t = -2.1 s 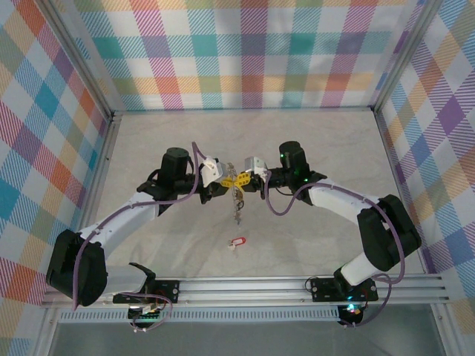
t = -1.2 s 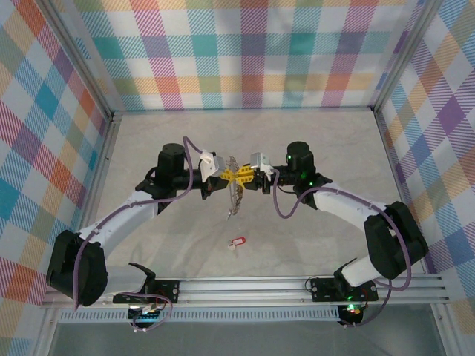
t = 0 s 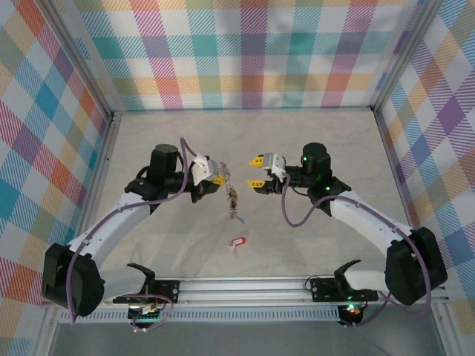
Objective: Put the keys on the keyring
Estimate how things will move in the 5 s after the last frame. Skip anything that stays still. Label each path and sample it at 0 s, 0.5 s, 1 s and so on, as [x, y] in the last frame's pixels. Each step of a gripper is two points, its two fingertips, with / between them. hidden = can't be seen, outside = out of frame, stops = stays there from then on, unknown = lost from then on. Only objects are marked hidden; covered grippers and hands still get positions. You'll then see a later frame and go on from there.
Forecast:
large metal keyring with keys: [229, 190] [207, 187] [196, 188] [190, 188] stops
key with blue tag: [239, 219] [216, 214] [205, 214] [200, 213] [202, 214] [201, 214] [200, 211] [199, 212] [201, 211] [202, 211] [204, 212]
key with yellow tag: [234, 196] [212, 194] [202, 193] [195, 192] stops
robot's left gripper: [224, 181]/[224, 181] [203, 181]/[203, 181] [190, 180]/[190, 180] [184, 181]/[185, 182] [184, 181]/[184, 181] [184, 182]/[185, 182] [180, 180]/[181, 180] stops
robot's right gripper: [247, 181]/[250, 166] [247, 222]/[244, 208] [236, 251]/[233, 242] [230, 247]/[229, 238] [227, 244]/[228, 233] [226, 240]/[230, 234] [231, 248]/[236, 242] [232, 248]/[236, 242] [232, 243]/[234, 240] [232, 241]/[234, 238] [232, 238]/[232, 238]

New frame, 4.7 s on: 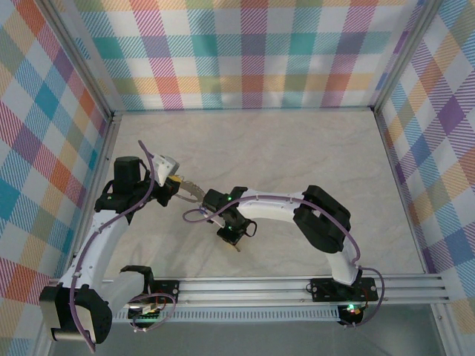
large metal keyring with keys: [187, 188] [191, 189] [205, 199] [216, 202] [217, 194] stops
key with red tag: [236, 243] [235, 241] [231, 219] [232, 199] [224, 200] [223, 200] [221, 200] [221, 198] [221, 194] stops
key with blue tag: [203, 211] [206, 212] [218, 222] [223, 229] [212, 221] [214, 222] [217, 223] [218, 222] stops
key with yellow tag: [193, 188] [197, 189] [211, 199] [221, 206] [218, 203] [219, 202] [221, 201] stops
robot's left gripper: [179, 181]/[179, 181] [182, 182]/[182, 182] [201, 191]/[201, 191] [214, 195]/[214, 195] [214, 189]/[214, 189] [214, 188]/[214, 188] stops
robot's right gripper: [232, 240]/[233, 239] [234, 236]/[234, 236] [239, 213]/[240, 213] [230, 195]/[230, 195] [226, 196]/[226, 196] [220, 189]/[220, 189] [219, 187]/[219, 187] [218, 187]/[218, 186] [220, 185]/[220, 185] [223, 184]/[224, 183] [230, 181]/[233, 177]

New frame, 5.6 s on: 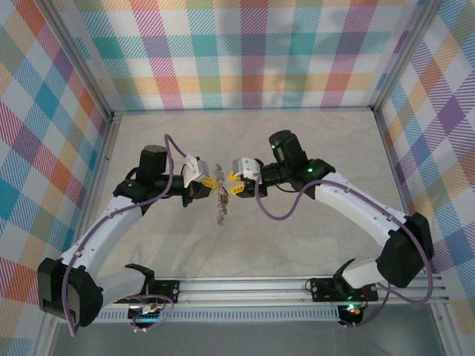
large metal keyring with keys: [220, 194] [220, 197] [223, 195] [226, 195] [227, 197] [227, 200] [227, 200] [229, 197] [232, 192] stops
key with red tag: [224, 194] [225, 194] [228, 194] [229, 193] [230, 193] [231, 196] [233, 198] [235, 199] [239, 191] stops
key with blue tag: [221, 223] [217, 228] [221, 221] [230, 222] [228, 224] [227, 229] [225, 232] [228, 229] [233, 224] stops
key with yellow tag: [224, 201] [225, 203] [228, 202] [231, 200] [231, 202] [233, 205] [233, 205] [236, 203] [240, 198] stops
robot's left gripper: [218, 186]/[218, 186] [221, 188]/[221, 188] [222, 185]/[222, 185] [225, 184]/[225, 184] [223, 184]/[224, 190] [224, 186]/[225, 192] [227, 189]/[228, 191] [229, 188]/[229, 188] [232, 183]/[232, 183] [234, 181]/[234, 181] [236, 181]/[236, 181]
robot's right gripper: [230, 191]/[229, 182] [227, 186]/[226, 181] [228, 190]/[228, 185] [227, 187]/[227, 184] [228, 191]/[228, 191] [229, 192]/[229, 192] [230, 192]/[230, 191] [237, 191]/[237, 184] stops

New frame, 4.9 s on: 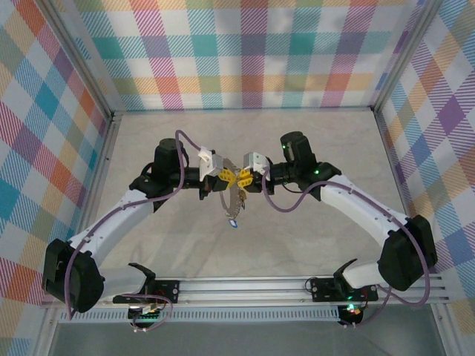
large metal keyring with keys: [232, 189] [232, 190] [234, 190] [238, 193] [238, 195] [238, 194] [238, 191] [238, 186] [239, 182] [238, 186] [238, 190]
key with blue tag: [233, 222] [229, 223] [228, 219] [230, 220] [237, 225] [237, 226] [238, 224] [239, 216] [240, 211] [241, 217] [244, 221]

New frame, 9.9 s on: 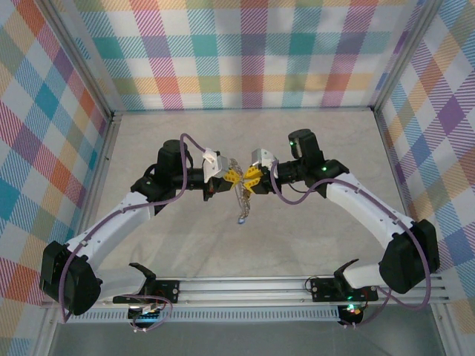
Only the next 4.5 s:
key with blue tag: [241, 220] [243, 223] [244, 225] [232, 228] [236, 224] [251, 225] [248, 222] [236, 215] [236, 222] [250, 222]
robot's left gripper: [239, 179]/[239, 179] [240, 179]/[240, 179] [236, 182]/[236, 187] [235, 181]/[236, 188] [237, 187]/[237, 187] [238, 185]/[238, 185] [240, 180]/[240, 180] [241, 177]/[241, 177] [241, 177]/[241, 177] [240, 183]/[240, 183]
robot's right gripper: [245, 185]/[245, 178] [242, 184]/[242, 181] [243, 186]/[243, 185] [241, 188]/[241, 188] [240, 188]/[240, 188] [244, 186]/[245, 179] [246, 185]/[246, 180] [244, 183]/[244, 179] [243, 183]/[243, 177] [252, 192]/[252, 184]

